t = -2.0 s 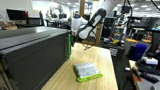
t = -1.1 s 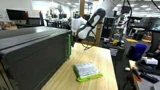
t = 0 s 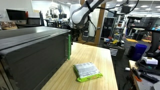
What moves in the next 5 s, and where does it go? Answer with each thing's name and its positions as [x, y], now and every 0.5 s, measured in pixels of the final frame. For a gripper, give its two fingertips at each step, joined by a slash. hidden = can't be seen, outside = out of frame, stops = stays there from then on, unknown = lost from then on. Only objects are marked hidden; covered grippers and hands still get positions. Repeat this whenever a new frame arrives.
gripper: [77, 41]/[72, 45] [77, 36]/[72, 39] [75, 26]/[69, 28] [72, 26]/[66, 27] [75, 33]/[70, 34] [76, 31]/[73, 32] [78, 37]/[76, 39] [78, 38]/[75, 40] [77, 38]/[74, 41] [76, 40]/[74, 44] [73, 42]/[72, 45]

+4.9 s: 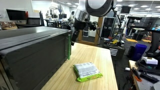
black microwave door with green handle: [36, 60] [36, 60] [36, 60] [36, 60] [36, 60] [36, 61] [39, 62] [42, 63] [43, 63] [43, 63] [44, 64]
green and white noodle packet: [88, 71] [88, 71] [88, 71] [88, 71] [88, 71] [88, 71] [88, 71] [94, 75] [94, 76] [94, 76] [96, 77]
gripper: [74, 42]/[72, 45] [71, 43]/[71, 44] [71, 44]/[71, 46] [69, 42]/[68, 46] [68, 43]/[67, 44] [68, 43]/[67, 44] [76, 47]/[75, 48] [85, 50]/[85, 53] [88, 42]/[91, 47] [85, 24]/[87, 23] [77, 43]/[77, 44]

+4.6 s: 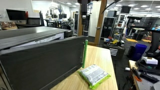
black microwave door with green handle: [42, 63] [44, 64] [46, 65] [48, 66] stops
green and white noodle packet: [94, 76] [97, 77] [99, 78] [101, 80] stops
gripper: [83, 25]/[84, 24] [76, 44]/[76, 45] [79, 50]/[79, 50] [83, 45]/[83, 45] [76, 39]/[76, 38] [85, 44]/[86, 43] [90, 41]/[94, 39] [87, 42]/[90, 41] [92, 41]/[93, 44] [99, 40]/[101, 45] [95, 39]/[94, 43]

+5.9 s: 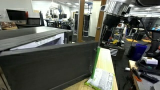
black microwave door with green handle: [48, 66] [48, 66] [48, 66] [48, 66] [48, 66] [47, 65] [44, 63] [42, 62] [41, 62] stops
green and white noodle packet: [101, 80] [101, 80] [101, 80] [101, 80] [101, 80] [101, 80] [101, 80] [101, 80] [101, 79] [101, 73] [104, 66]
gripper: [102, 41]/[101, 46] [102, 48]/[103, 55] [103, 59]/[107, 70] [104, 68]/[114, 81] [104, 74]/[119, 86] [101, 77]/[116, 89] [94, 74]/[104, 87] [96, 83]/outside outside [99, 81]/outside [97, 63]/[99, 73]

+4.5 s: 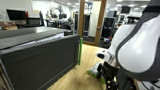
green and white noodle packet: [101, 73] [104, 66] [106, 62] [106, 62] [106, 62] [106, 62] [106, 62] [106, 62] [106, 62] [106, 62] [104, 61]
gripper: [98, 80]/outside [97, 62]/[98, 72] [89, 62]/[89, 71] [99, 68]/[102, 77] [91, 61]/[94, 69] [97, 60]/[103, 69] [105, 60]/[111, 68] [114, 61]/[119, 69] [117, 59]/[120, 66] [115, 59]/[115, 65] [113, 60]/[112, 66]

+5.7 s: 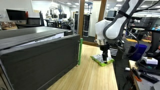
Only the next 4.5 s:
black microwave door with green handle: [40, 62] [40, 62] [40, 62] [38, 61] [37, 61] [37, 61] [37, 60] [37, 61] [39, 62] [40, 63]
green and white noodle packet: [102, 59] [92, 54] [90, 54] stops
gripper: [107, 58]/[106, 63] [95, 52]/[93, 58] [90, 45]/[88, 51] [85, 33]/[83, 38] [81, 26]/[77, 31] [77, 27]/[72, 31] [73, 28]/[67, 31] [73, 31]/[67, 35] [74, 35]/[68, 38] [80, 40]/[75, 43]

